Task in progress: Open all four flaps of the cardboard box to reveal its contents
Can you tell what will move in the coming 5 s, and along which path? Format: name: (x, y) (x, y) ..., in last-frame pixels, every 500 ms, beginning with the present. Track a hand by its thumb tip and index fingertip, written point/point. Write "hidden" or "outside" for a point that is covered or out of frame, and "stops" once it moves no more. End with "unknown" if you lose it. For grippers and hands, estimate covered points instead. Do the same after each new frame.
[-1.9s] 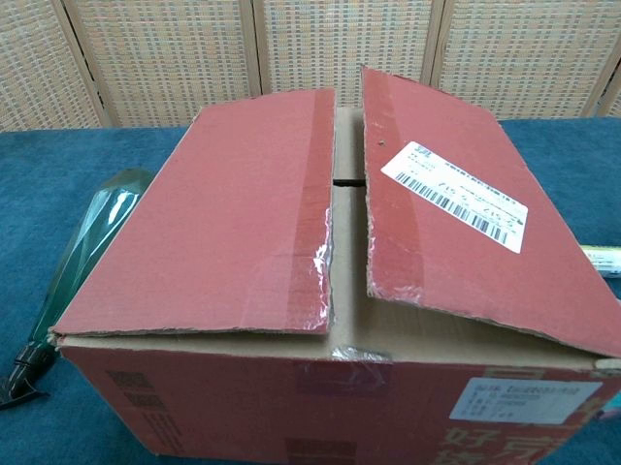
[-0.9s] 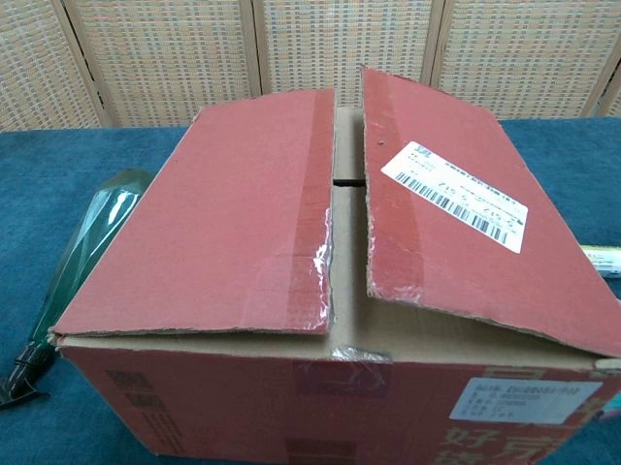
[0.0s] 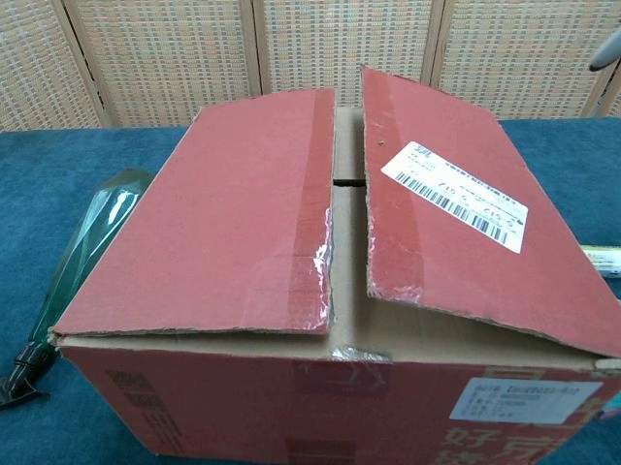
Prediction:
red cardboard flap with white label: (466, 203) (466, 203) (466, 203) (466, 203) (466, 203) (470, 200) (492, 182) (533, 156) (566, 135) (588, 128) (602, 138)
right robot hand: (619, 39)/(593, 66) (571, 26)/(457, 75) (465, 34)/(365, 92) (410, 47)/(317, 108) (406, 74)/(320, 130) (414, 70)/(334, 128) (444, 23)/(359, 87) (486, 3)/(398, 31) (557, 0)/(458, 4) outside outside

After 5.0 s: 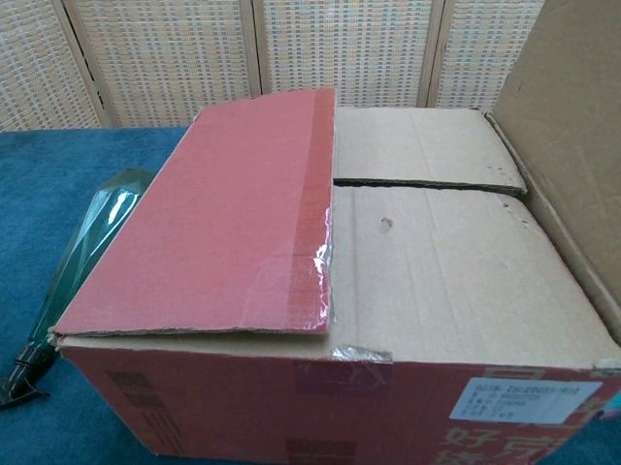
red cardboard flap with white label: (602, 138) (582, 193) (571, 227) stops
plain red cardboard flap: (227, 215) (227, 215) (227, 215) (227, 215) (227, 215) (227, 215) (227, 215) (227, 215) (220, 201) (207, 184) (171, 166)
left robot hand: outside outside outside (46, 173)/(127, 76) (196, 148)/(269, 89) (347, 132)/(374, 127) (385, 182)/(384, 172) (378, 199)/(357, 180) (362, 170)/(325, 150) (348, 122)/(312, 101) (306, 41)/(264, 48)

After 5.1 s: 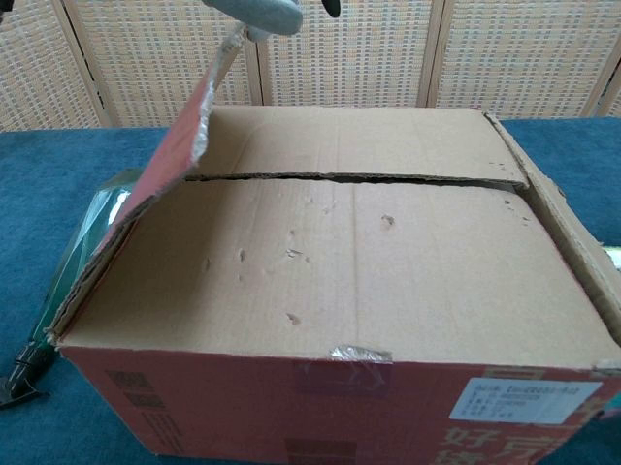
plain red cardboard flap: (163, 162) (115, 139) (68, 136) (63, 172) (87, 230) stops
plain brown cardboard flap: (347, 142) (347, 142) (347, 142) (347, 142) (347, 142) (347, 142) (347, 142) (347, 142) (348, 136) (350, 105) (350, 51)
left robot hand: (296, 23)/(252, 37) (231, 0)/(186, 10) outside outside (0, 126)/(0, 78) (104, 139)/(151, 36) (181, 159)/(227, 52) (221, 182)/(282, 70) (246, 180)/(301, 76) (255, 124)/(299, 37) (249, 47)/(296, 0)

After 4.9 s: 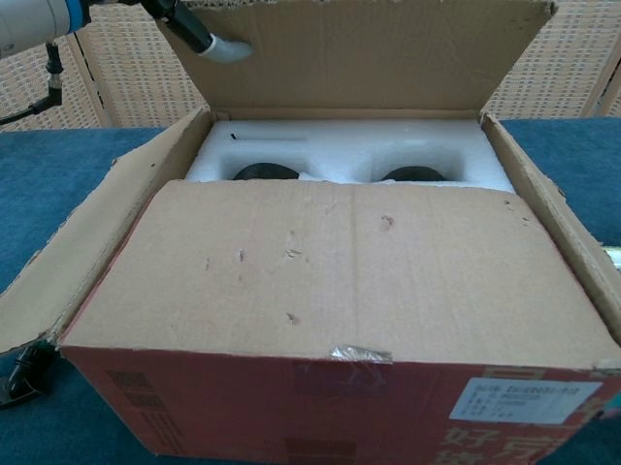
dented brown cardboard flap: (343, 269) (343, 269) (343, 269) (343, 269) (343, 269) (343, 269) (343, 268) (343, 264) (344, 251) (346, 232) (349, 207)
left robot hand: (248, 50)/(296, 0) (251, 34)/(296, 0) (245, 37)/(287, 0) (255, 36)/(258, 0) (244, 54)/(224, 83) (231, 121)/(214, 149) (237, 153)/(224, 181) (241, 160)/(227, 178) (236, 109)/(224, 156) (230, 33)/(235, 122) (213, 3)/(238, 76)

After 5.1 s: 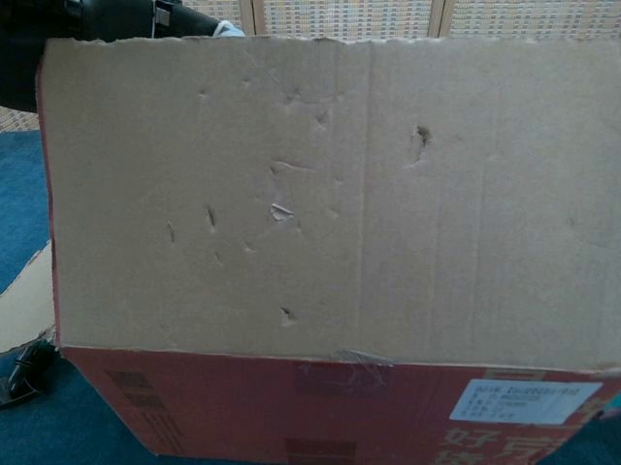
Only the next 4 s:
dented brown cardboard flap: (349, 201) (349, 199) (339, 355) (335, 424) stops
left robot hand: (209, 0)/(238, 66) (27, 23)/(151, 68) (4, 158)/(88, 146) (0, 223)/(58, 184) (29, 159)/(82, 153) (17, 109)/(80, 144) (0, 107)/(28, 133) outside outside

